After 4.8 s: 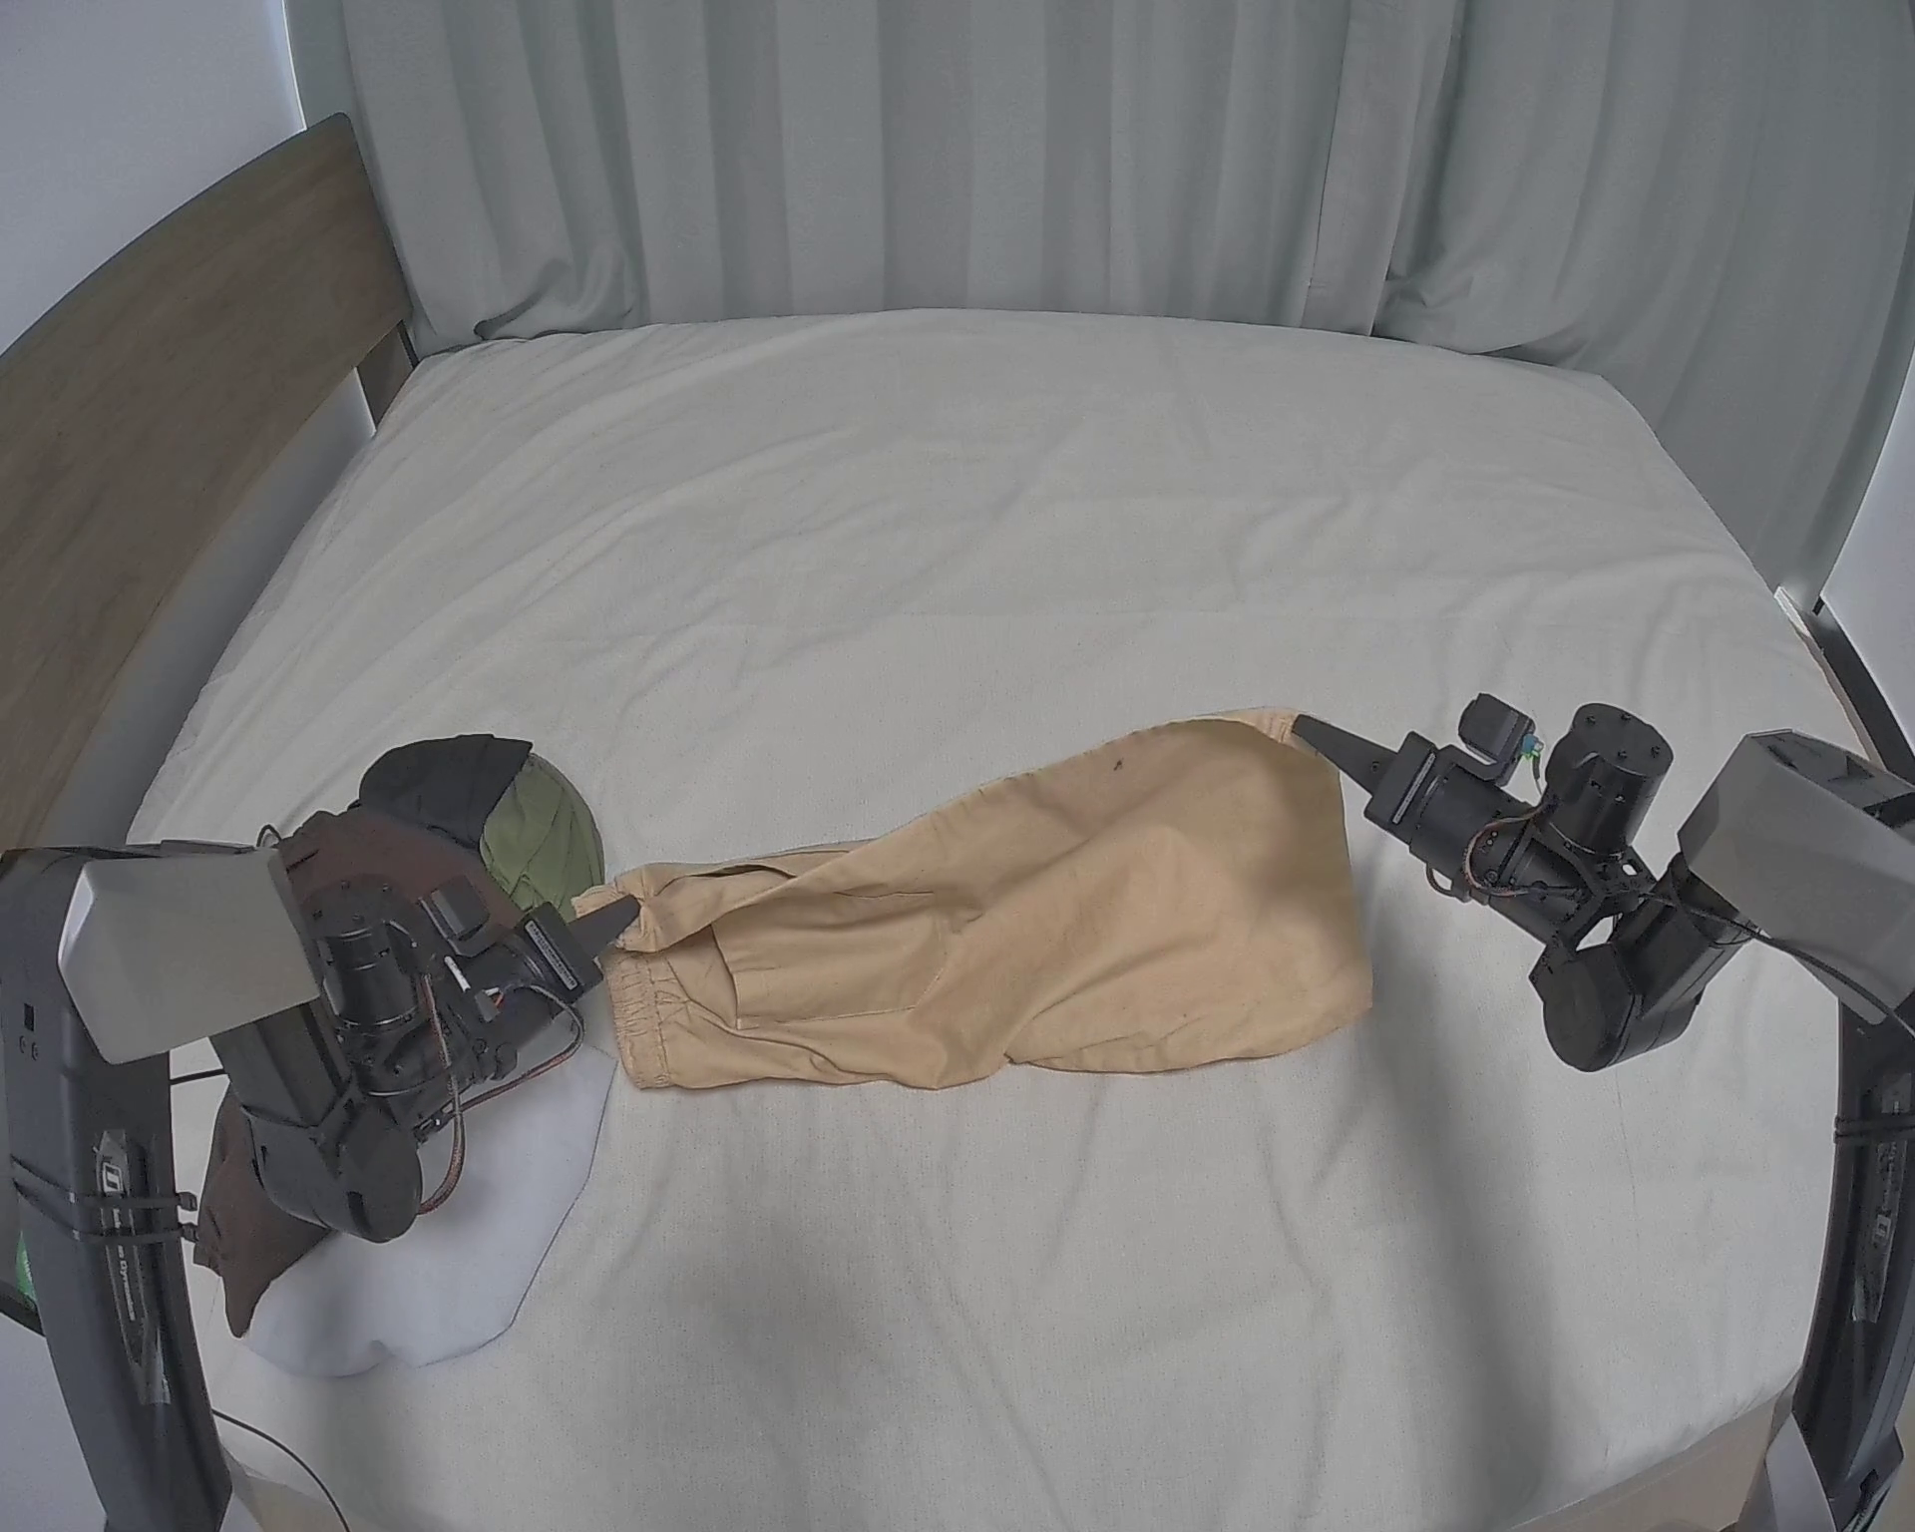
tan drawstring shorts: (1023, 925) (1008, 922) (993, 920) stops
robot's left gripper: (630, 912)/(635, 908) (631, 918)/(640, 910) (592, 913)/(653, 851) (581, 876)/(640, 811) (569, 805)/(628, 736) (560, 731)/(617, 658) (553, 699)/(608, 628) (552, 719)/(626, 691) (554, 773)/(658, 826) (554, 804)/(662, 871) (557, 805)/(665, 873)
robot's right gripper: (1302, 720)/(1304, 722) (1294, 728)/(1297, 730) (1268, 737)/(1321, 764) (1238, 789)/(1295, 813) (1158, 865)/(1225, 880) (1127, 939)/(1200, 950) (1119, 997)/(1196, 1004) (1114, 1035)/(1193, 1041) (1119, 1073)/(1200, 1077) (1114, 1057)/(1200, 1065) (1087, 1012)/(1172, 1031)

